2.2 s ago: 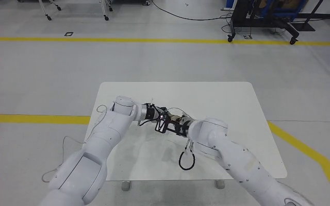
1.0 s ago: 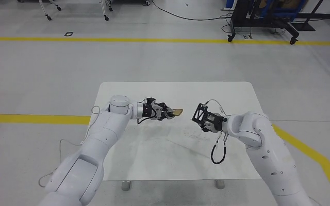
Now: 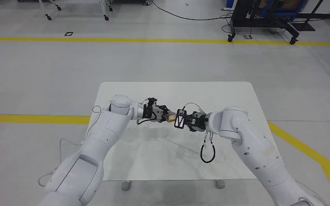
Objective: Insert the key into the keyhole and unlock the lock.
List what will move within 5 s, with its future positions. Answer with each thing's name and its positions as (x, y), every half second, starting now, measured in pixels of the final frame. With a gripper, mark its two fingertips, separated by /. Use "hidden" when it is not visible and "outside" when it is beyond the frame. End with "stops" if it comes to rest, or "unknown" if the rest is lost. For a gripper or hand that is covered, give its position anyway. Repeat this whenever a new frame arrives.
robot's left gripper: (176, 115)/(176, 115) (175, 114)/(175, 114) (174, 117)/(175, 117) (175, 118)/(175, 117) (176, 119)/(176, 119) (176, 120)/(176, 120) (176, 121)/(176, 120) (176, 120)/(176, 120) (176, 121)/(176, 121) stops
robot's right gripper: (184, 121)/(184, 121) (182, 125)/(182, 125) (178, 124)/(178, 124) (179, 122)/(179, 122) (178, 121)/(178, 121) (179, 123)/(179, 122) stops

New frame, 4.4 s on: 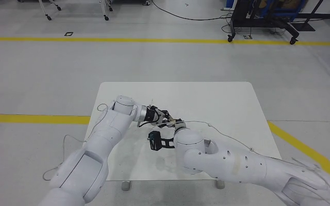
brass padlock: (173, 121) (173, 120) (173, 119) (173, 118) (173, 114) (172, 109) (170, 107) (169, 106) (168, 104) (169, 105) (170, 107)
small key: hidden hidden hidden hidden (178, 118) (177, 113) (174, 111) (172, 110) (172, 109) (173, 110) (174, 111)
robot's left gripper: (177, 122)/(177, 121) (177, 123)/(177, 123) (177, 122)/(177, 122) (176, 118)/(176, 118) (175, 112)/(175, 112) (175, 110)/(176, 109) (178, 115)/(178, 115) (176, 114)/(176, 114) (171, 101)/(171, 101) stops
robot's right gripper: (177, 124)/(177, 124) (178, 124)/(178, 124) (178, 130)/(177, 115) (176, 134)/(183, 103) (166, 142)/(177, 110) (180, 144)/(180, 135) (176, 131)/(176, 131) (174, 126)/(174, 126) (177, 132)/(182, 114) (173, 129)/(186, 105) (171, 119)/(179, 106)

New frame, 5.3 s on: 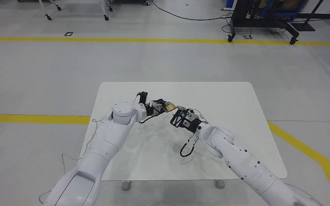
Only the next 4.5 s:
brass padlock: (170, 107) (170, 107) (169, 107) (169, 106) (169, 107) (170, 107) (170, 107) (170, 106) (177, 115) (184, 127)
small key: (174, 111) (174, 111) (173, 111) (174, 110) (173, 111) (174, 111) (175, 111) (175, 110) (183, 119) (190, 132)
robot's left gripper: (171, 104)/(171, 103) (171, 104)/(171, 104) (171, 104)/(171, 104) (170, 103)/(171, 103) (171, 104)/(171, 104) (171, 104)/(171, 104) (172, 103)/(172, 103) (171, 102)/(171, 102) (176, 111)/(176, 111) (186, 129)/(186, 129)
robot's right gripper: (172, 115)/(178, 106) (174, 110)/(175, 109) (173, 112)/(174, 111) (169, 117)/(176, 108) (173, 111)/(173, 111) (173, 110)/(174, 110) (174, 109)/(174, 109) (173, 110)/(180, 105) (191, 104)/(209, 93) (200, 102)/(218, 92)

